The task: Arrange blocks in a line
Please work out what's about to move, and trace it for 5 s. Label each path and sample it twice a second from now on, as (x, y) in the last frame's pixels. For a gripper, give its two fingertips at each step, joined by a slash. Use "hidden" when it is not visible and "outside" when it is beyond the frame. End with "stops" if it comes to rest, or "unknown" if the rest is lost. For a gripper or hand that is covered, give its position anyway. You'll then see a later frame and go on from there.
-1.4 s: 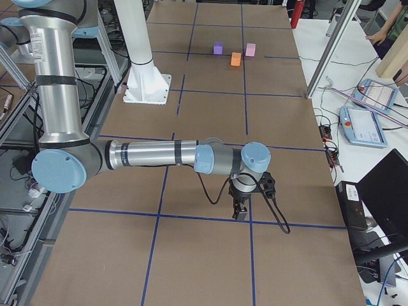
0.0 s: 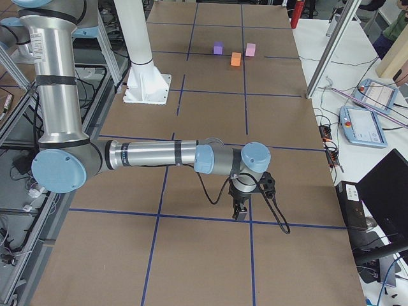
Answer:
robot's left gripper: outside outside outside outside (238, 3)/(237, 7) (238, 19)/(236, 23) (236, 37)/(234, 42) (233, 49)/(232, 54) (232, 53)/(232, 59) (231, 55)/(231, 61) (230, 57)/(230, 63)

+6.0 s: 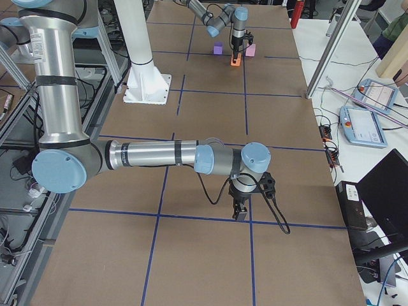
orange block: (236, 59) (237, 59) (238, 58) (239, 54) (239, 42) (239, 39) (239, 41) (238, 43) (238, 45) (237, 46) (236, 47)
robot's left gripper: (231, 59)/(231, 65) (232, 59)/(231, 65) (232, 60)/(232, 65) (237, 54)/(237, 58) (237, 41)/(237, 45) (233, 36)/(232, 41) (233, 40)/(233, 44) (234, 43)/(234, 48) (234, 46)/(233, 50) (233, 47)/(232, 51) (231, 48)/(231, 53)

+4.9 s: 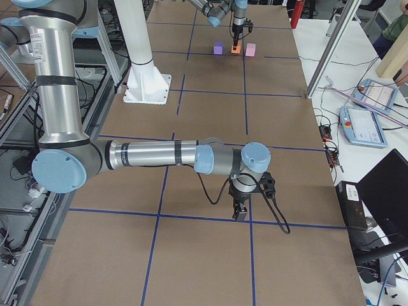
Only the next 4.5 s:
robot's left gripper: (232, 48)/(231, 52) (230, 49)/(230, 53) (230, 48)/(229, 54) (230, 47)/(229, 53) (231, 44)/(230, 50) (236, 30)/(236, 36) (243, 8)/(241, 14) outside outside outside

